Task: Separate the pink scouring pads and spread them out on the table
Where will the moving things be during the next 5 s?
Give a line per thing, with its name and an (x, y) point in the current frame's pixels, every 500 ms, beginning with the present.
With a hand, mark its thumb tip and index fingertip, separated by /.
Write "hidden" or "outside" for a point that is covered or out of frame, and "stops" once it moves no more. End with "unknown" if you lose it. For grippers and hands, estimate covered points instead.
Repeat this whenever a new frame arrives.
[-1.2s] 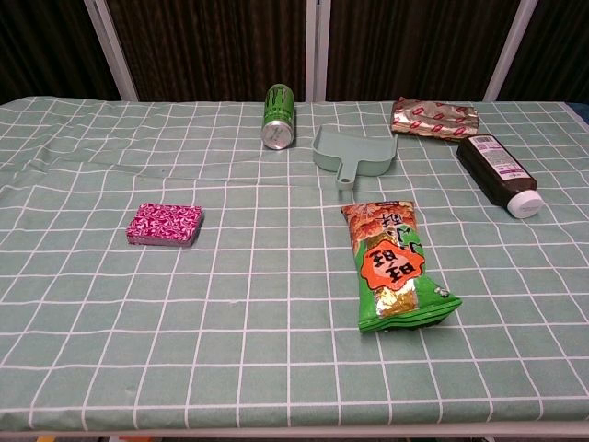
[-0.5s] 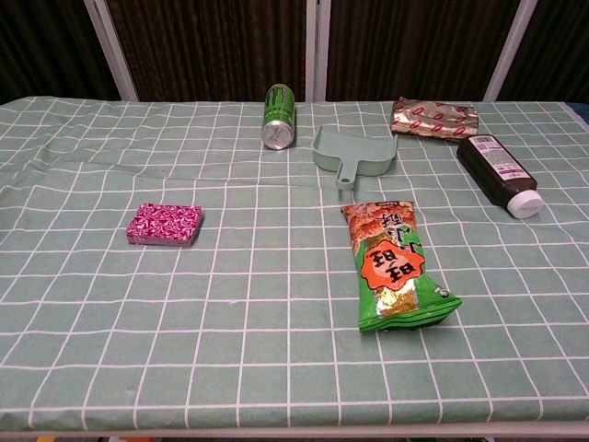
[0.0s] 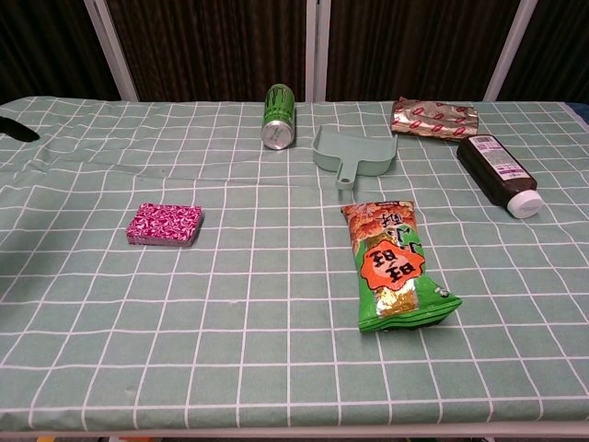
pink patterned scouring pad: (165, 222) (165, 222) (165, 222) (165, 222) (165, 222) (165, 221) (166, 221) (164, 218) (153, 208) (114, 187) (103, 190)
five-fingered robot hand: (0, 241)/(39, 138) (57, 242)/(103, 159) (108, 244)/(143, 175) (140, 248)/(166, 189) (155, 248)/(174, 199) (162, 243)/(177, 203) (164, 240)/(175, 205) (163, 238)/(171, 203) (153, 228)/(158, 194) (112, 199)/(117, 161) (112, 200)/(127, 150)

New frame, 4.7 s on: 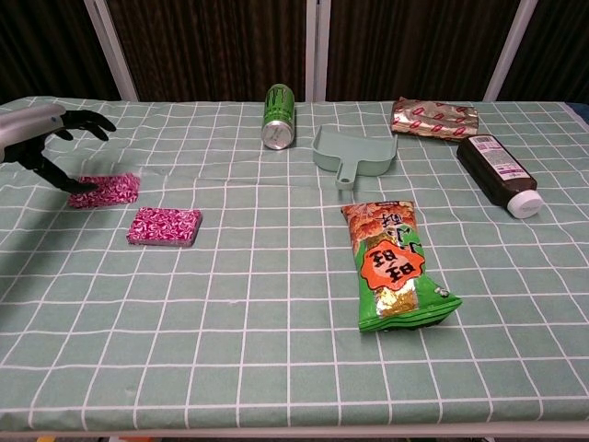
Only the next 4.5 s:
pink patterned scouring pad: (165, 226) (165, 226) (165, 226) (165, 226) (165, 225) (165, 225) (162, 222) (165, 197) (206, 184) (216, 182)
five-fingered robot hand: (97, 187)/(107, 140) (121, 208)/(141, 157) (156, 246)/(176, 203) (160, 247)/(174, 208) (164, 244)/(173, 209) (167, 241)/(172, 210) (164, 238)/(168, 206) (167, 212)/(172, 183) (186, 179)/(198, 104) (142, 168)/(157, 75)

